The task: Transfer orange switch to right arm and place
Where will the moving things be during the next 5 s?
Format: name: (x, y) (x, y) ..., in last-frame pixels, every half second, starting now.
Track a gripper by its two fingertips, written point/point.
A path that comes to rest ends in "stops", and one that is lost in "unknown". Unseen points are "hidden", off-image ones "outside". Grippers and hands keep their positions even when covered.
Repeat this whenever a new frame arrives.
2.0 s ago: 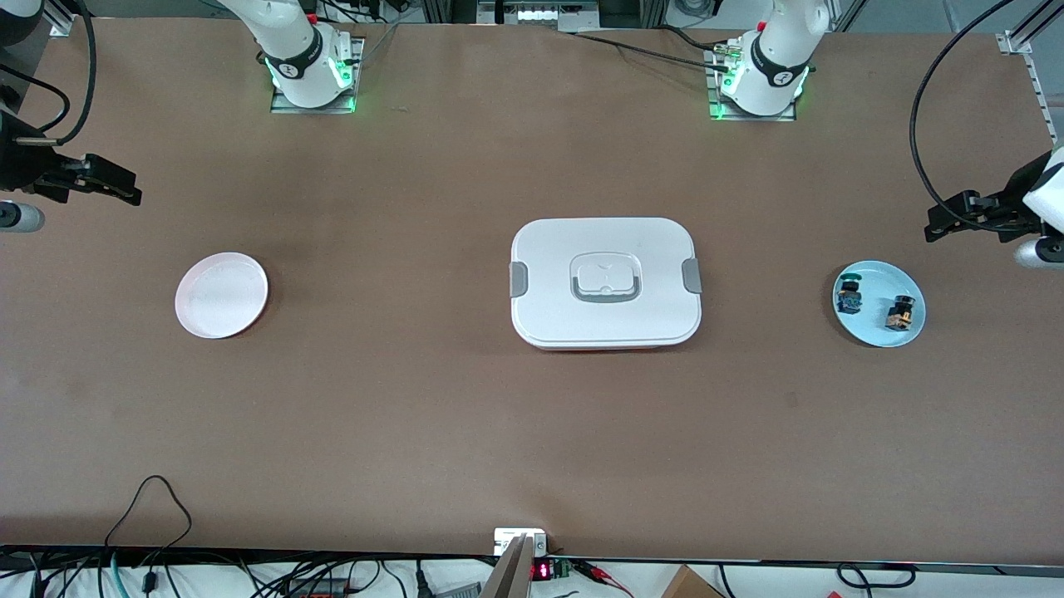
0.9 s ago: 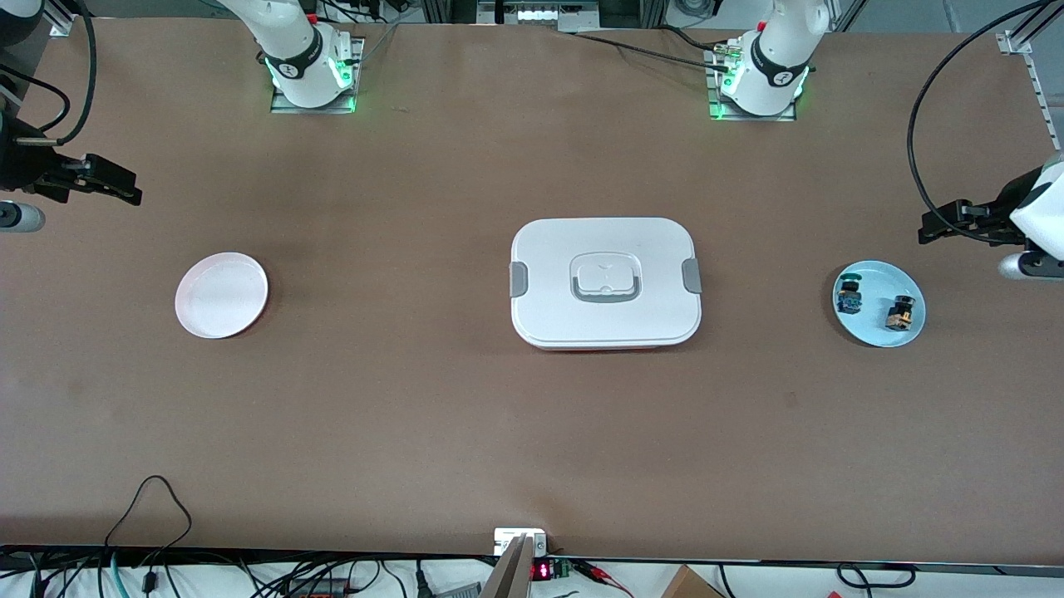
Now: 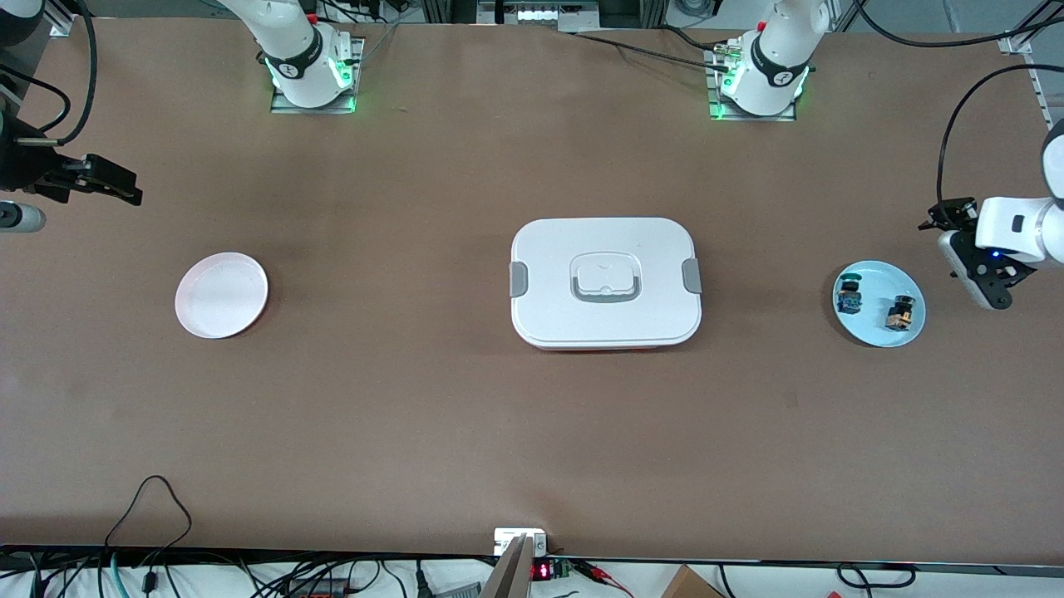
orange and black switch: (899, 314) (899, 314) (899, 314) (899, 314) (899, 314) (898, 314) (894, 315) (890, 315) (810, 295) (685, 263) (573, 232)
robot's left gripper: (924, 228)/(953, 271) (914, 264)/(922, 310) (918, 291)/(915, 333) (912, 299)/(907, 339) (911, 299)/(908, 339) (907, 301)/(904, 340) (903, 307)/(902, 338) (902, 302)/(901, 335) (823, 279)/(817, 317) (697, 237)/(684, 282) (541, 207)/(534, 261)
robot's right gripper: (70, 196)/(136, 199) (70, 196)/(136, 199) (70, 196)/(136, 199) (70, 196)/(136, 199) (70, 196)/(136, 199) (70, 196)/(136, 199) (70, 196)/(136, 199) (70, 197)/(137, 199) (71, 196)/(137, 199) (74, 198)/(142, 198) (124, 201)/(175, 195)

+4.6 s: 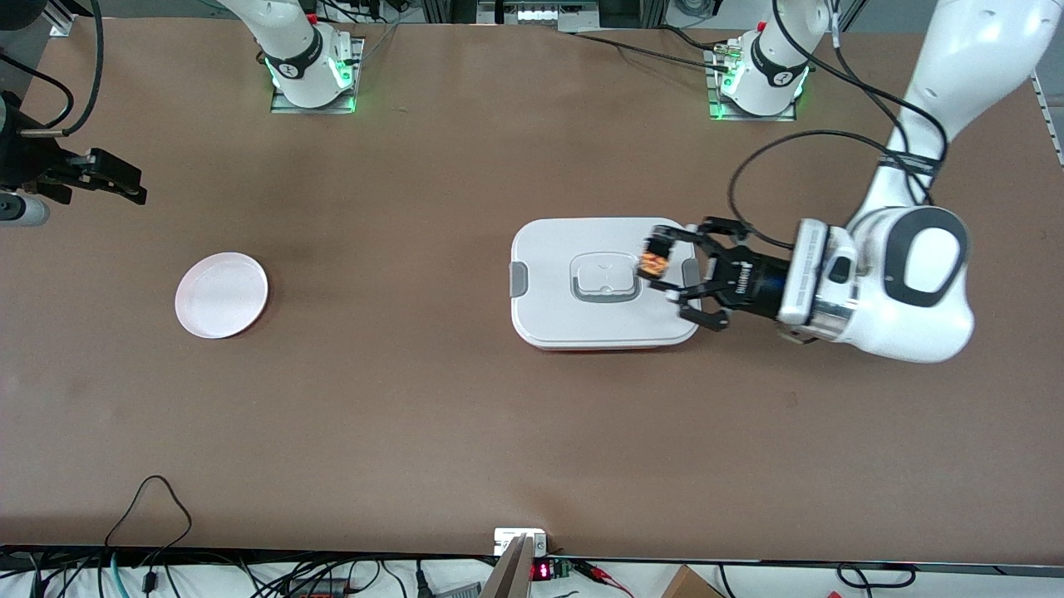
orange and black switch: (655, 256) (551, 225) (446, 195) (411, 184) stops
robot's left gripper: (663, 233)/(650, 279) (504, 189)/(498, 244) (418, 160)/(419, 214) stops
robot's right gripper: (72, 198)/(140, 198) (149, 203)/(193, 193) (248, 213)/(261, 198) (275, 221)/(273, 209) (309, 223)/(290, 217) (349, 199)/(331, 191) (378, 192)/(361, 183) (402, 195)/(387, 187) (418, 190)/(407, 183) (425, 186)/(414, 179) (426, 183)/(421, 178)

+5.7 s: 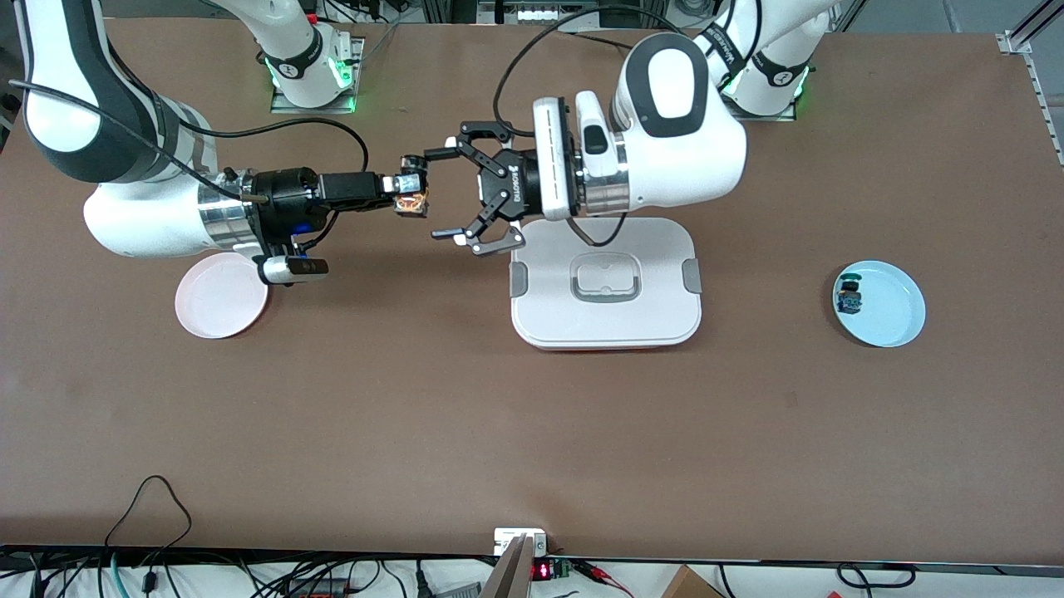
orange and black switch: (412, 186) (410, 187) (378, 202) (345, 217) (263, 236) (210, 269) (216, 277) (222, 286) stops
robot's left gripper: (424, 158)/(430, 231) (611, 300)/(626, 372) (766, 366)/(785, 432) (929, 372)/(957, 433) outside outside (1027, 173)/outside (867, 180)/(941, 202) (902, 219)/(968, 230) (887, 224)/(953, 237) (902, 224)/(970, 237)
robot's right gripper: (426, 185)/(421, 180) (426, 186)/(421, 183) (393, 208)/(395, 204) (342, 219)/(352, 211) (250, 240)/(264, 227) (191, 278)/(202, 262) (193, 305)/(201, 289) (211, 300)/(218, 285) (213, 302)/(220, 288) (214, 302)/(223, 284) (179, 307)/(208, 269)

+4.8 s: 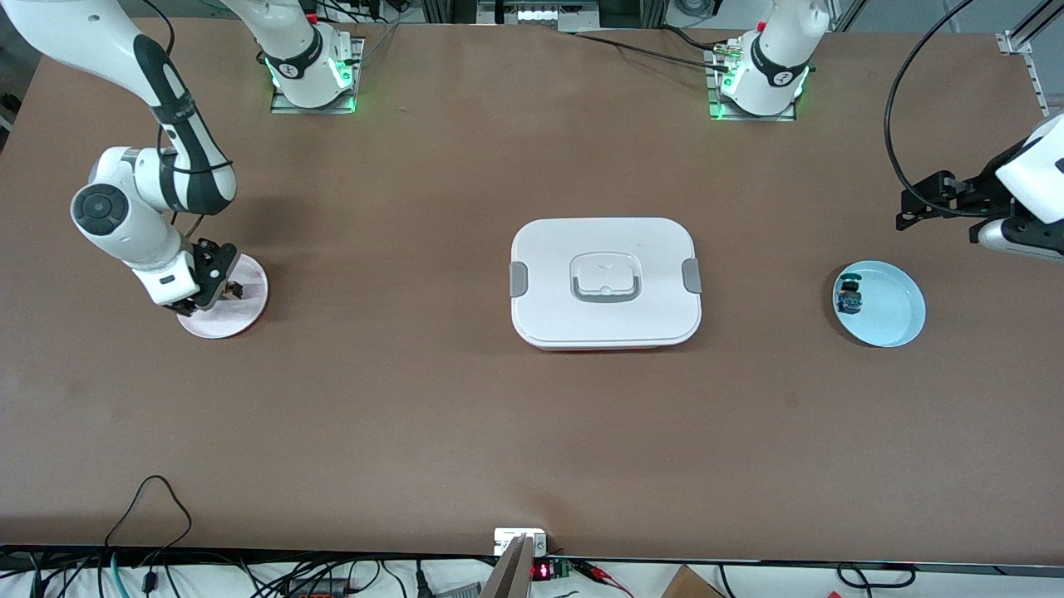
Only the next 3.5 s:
robot's left gripper: (898, 224)/(966, 237) (902, 226)/(970, 238) (907, 229)/(977, 240) (907, 229)/(977, 240) (916, 229)/(988, 240) stops
robot's right gripper: (200, 307)/(218, 275) (168, 291)/(205, 256) (166, 252)/(216, 240) (144, 210)/(204, 211) (71, 205)/(136, 209) (74, 198)/(138, 203) (60, 186)/(126, 191) unknown

